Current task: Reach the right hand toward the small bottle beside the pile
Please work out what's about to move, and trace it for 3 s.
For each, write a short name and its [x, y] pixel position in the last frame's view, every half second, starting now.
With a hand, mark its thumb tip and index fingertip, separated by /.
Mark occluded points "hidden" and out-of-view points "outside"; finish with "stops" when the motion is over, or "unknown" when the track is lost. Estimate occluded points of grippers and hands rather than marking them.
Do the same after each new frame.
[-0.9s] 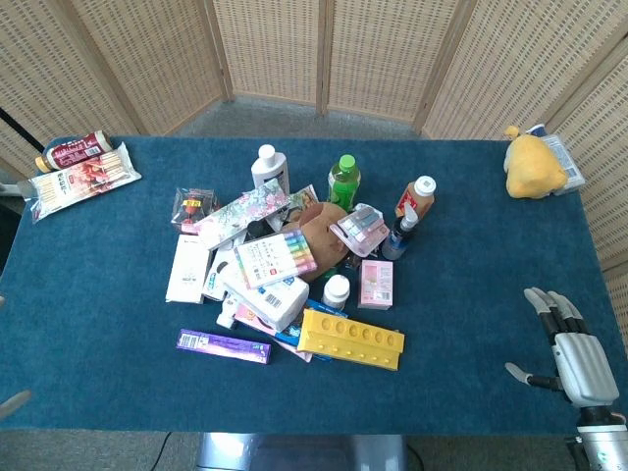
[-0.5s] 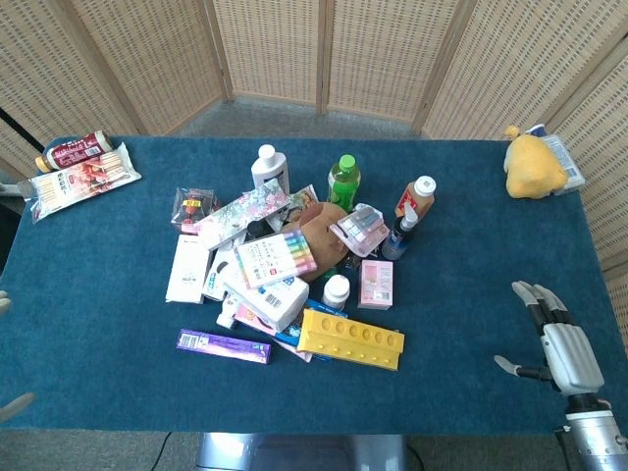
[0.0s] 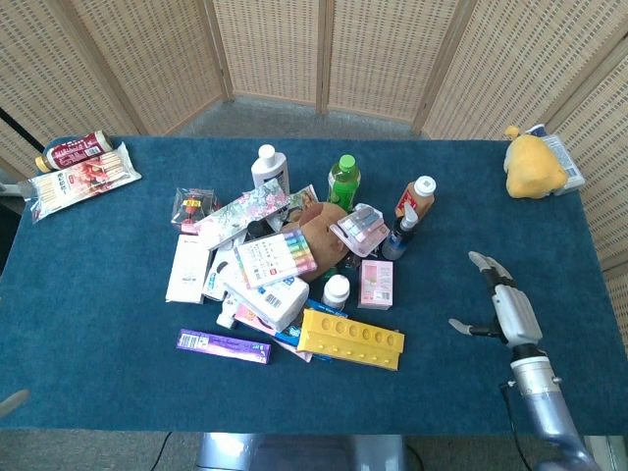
small dark spray bottle with white nozzle: [399, 235] [399, 235] [399, 235] [399, 235] [400, 234] [412, 229] [429, 212]
left robot hand: [27, 392]/[0, 299] [25, 387]/[0, 294] [24, 384]/[0, 291] stops
right robot hand: [450, 321]/[470, 253] [432, 279]/[457, 217] [413, 255]/[444, 194] [394, 252]/[424, 190] [395, 245]/[428, 200] [405, 241]/[430, 209] [421, 226]/[444, 199]

